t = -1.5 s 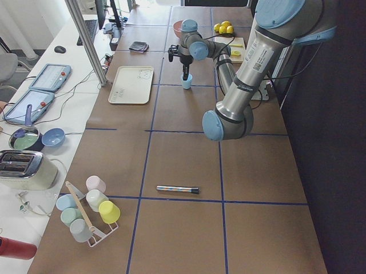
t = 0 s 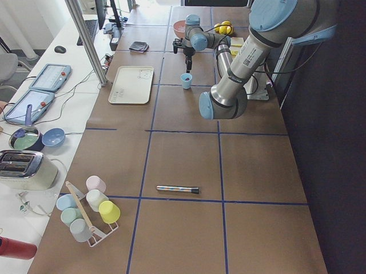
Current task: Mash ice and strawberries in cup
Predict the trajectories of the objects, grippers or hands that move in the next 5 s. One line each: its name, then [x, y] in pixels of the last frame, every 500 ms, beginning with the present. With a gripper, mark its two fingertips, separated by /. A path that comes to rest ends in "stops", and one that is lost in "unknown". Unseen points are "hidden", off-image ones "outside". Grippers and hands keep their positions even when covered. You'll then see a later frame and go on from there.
steel muddler with black tip: [178, 190] [178, 190] [178, 190] [178, 190] [178, 190] [178, 190] [178, 190] [178, 189] [176, 187] [175, 184] [165, 159]
robot's left gripper: [188, 73]/[187, 64] [181, 88]/[183, 79] [164, 120]/[170, 108] [161, 159]/[168, 142] [170, 184]/[175, 165] [166, 194]/[169, 176] [169, 198]/[173, 181] [167, 198]/[171, 182] [168, 197]/[172, 182] [168, 191]/[170, 186] [158, 163]/[160, 158]

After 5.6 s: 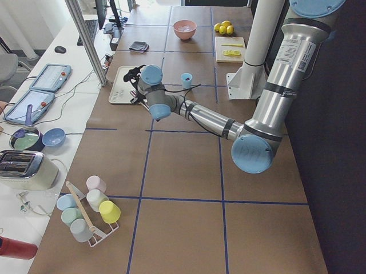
steel muddler with black tip: [145, 106] [160, 83] [172, 68] [177, 66] [182, 65] [186, 65] [187, 67] [187, 66] [185, 64] [184, 62] [182, 61]
robot's left gripper: [138, 103]/[142, 99] [148, 65]/[153, 63] [169, 44]/[174, 43] [181, 39]/[185, 38] [183, 51]/[188, 51] [183, 56]/[187, 56] [187, 58]/[191, 58] [187, 62]/[191, 62] [187, 62]/[191, 61] [181, 53]/[185, 52] [178, 43]/[182, 42]

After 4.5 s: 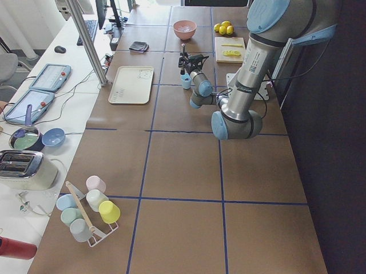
steel muddler with black tip: [184, 62] [182, 61] [180, 61] [176, 64] [166, 81] [158, 101] [157, 129] [158, 152] [167, 162] [176, 172] [178, 178]
robot's left gripper: [181, 54]/[185, 53] [178, 43]/[182, 43] [177, 48]/[180, 47] [172, 58]/[175, 58] [160, 74]/[164, 75] [149, 93]/[153, 93] [141, 121]/[145, 119] [151, 157]/[154, 153] [165, 170]/[165, 165] [167, 177]/[167, 172] [169, 184]/[170, 179]

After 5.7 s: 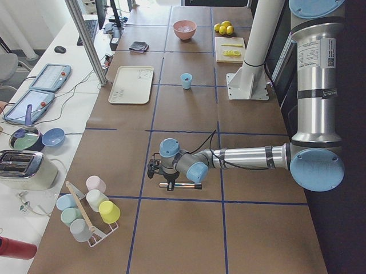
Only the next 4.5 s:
robot's left gripper: [172, 189]/[173, 184] [173, 189]/[173, 184] [169, 188]/[173, 172] [164, 187]/[170, 170] [168, 198]/[172, 178] [169, 201]/[173, 179] [172, 207]/[176, 186] stops

